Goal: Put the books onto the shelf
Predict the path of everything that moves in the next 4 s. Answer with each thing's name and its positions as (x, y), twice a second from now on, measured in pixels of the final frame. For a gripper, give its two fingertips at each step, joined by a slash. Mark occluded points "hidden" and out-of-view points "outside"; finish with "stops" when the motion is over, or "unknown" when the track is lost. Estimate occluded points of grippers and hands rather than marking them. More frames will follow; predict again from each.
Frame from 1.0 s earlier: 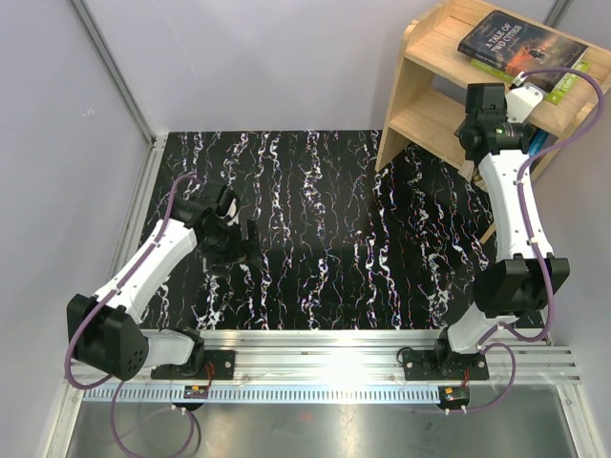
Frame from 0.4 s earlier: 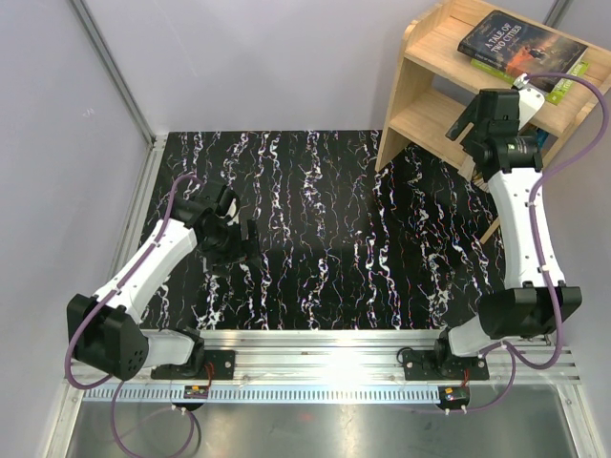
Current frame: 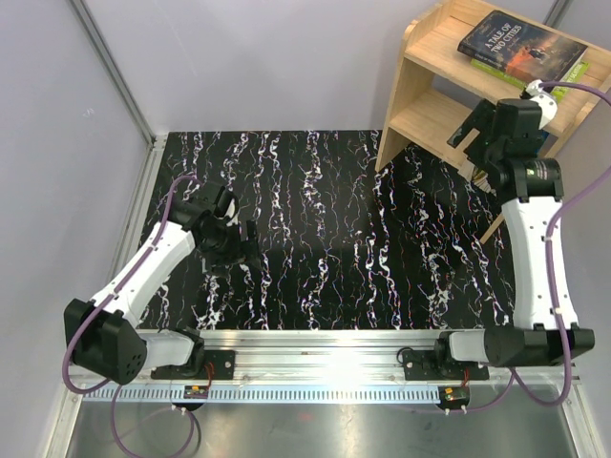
robot's left gripper: (232, 275)/(262, 267) (236, 277)/(267, 270) (230, 279)/(260, 272) (181, 258)/(214, 244) (154, 252)/(187, 239) (161, 250)/(193, 236) (180, 234)/(211, 230) (179, 227)/(211, 223) (179, 226)/(211, 222)
robot's right gripper: (459, 136)/(492, 159) (392, 211)/(409, 228) (397, 256)/(410, 267) (389, 304)/(405, 315) (420, 310)/(441, 316) (433, 296)/(459, 306) (422, 258)/(453, 259) (410, 231)/(440, 232) (419, 214)/(448, 217)

